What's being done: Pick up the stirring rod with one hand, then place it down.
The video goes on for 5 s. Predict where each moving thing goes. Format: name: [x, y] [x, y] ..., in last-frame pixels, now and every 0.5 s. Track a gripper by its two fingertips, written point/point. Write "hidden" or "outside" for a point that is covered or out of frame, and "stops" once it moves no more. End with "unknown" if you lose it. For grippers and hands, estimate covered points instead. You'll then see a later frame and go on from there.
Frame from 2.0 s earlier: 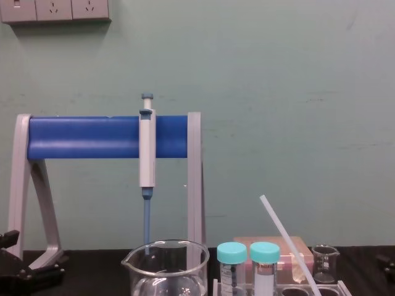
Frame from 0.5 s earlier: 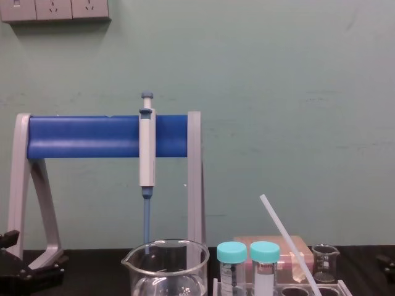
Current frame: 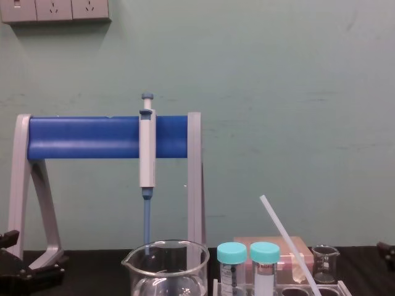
right black gripper: [379, 249]/[394, 224] [350, 205]/[387, 181] [308, 192]/[345, 167] [276, 200]/[308, 176] [269, 210]/[299, 189] [265, 216]/[293, 197] [261, 222]/[289, 203] [259, 224]/[284, 208] [261, 222]/[281, 209] [267, 219]/[277, 212] [273, 216]/[276, 213]

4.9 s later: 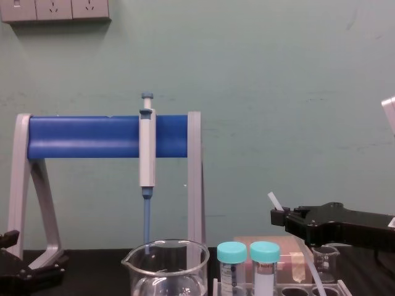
white plastic stirring rod: [307, 263] [307, 257] [304, 231] [305, 195] [310, 181] [317, 183] stops
right black gripper: [273, 217]/[276, 214] [273, 210]/[276, 207] [274, 181]/[278, 178] [277, 145]/[281, 143] [285, 130]/[290, 127] [296, 129]/[301, 126] stops

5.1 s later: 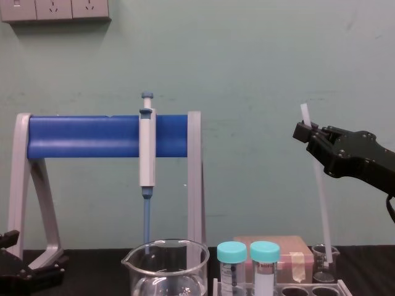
white plastic stirring rod: [317, 183] [314, 184] [304, 186] [298, 190] [305, 196] [312, 203] [316, 210] [313, 220] [310, 237] [311, 253] [313, 257]
right black gripper: [296, 130]/[301, 128] [293, 131]/[297, 128] [282, 132]/[287, 129] [275, 134]/[281, 131] [281, 140]/[287, 137] [288, 147]/[293, 144] [292, 154]/[297, 151] [289, 164]/[294, 162] [286, 183]/[291, 180] [285, 201]/[289, 199] [285, 206]/[289, 203]

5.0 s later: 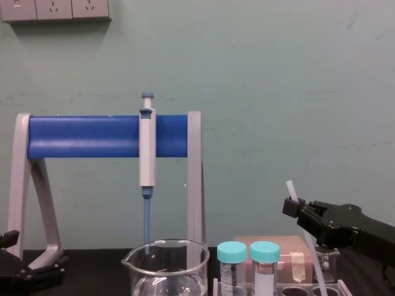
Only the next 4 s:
white plastic stirring rod: [313, 257] [312, 257] [305, 257] [300, 263] stops
right black gripper: [285, 206]/[289, 203] [285, 205]/[289, 203] [276, 206]/[293, 198] [271, 210]/[298, 196] [273, 205]/[304, 189] [316, 187]/[358, 180] [346, 209]/[391, 212] stops

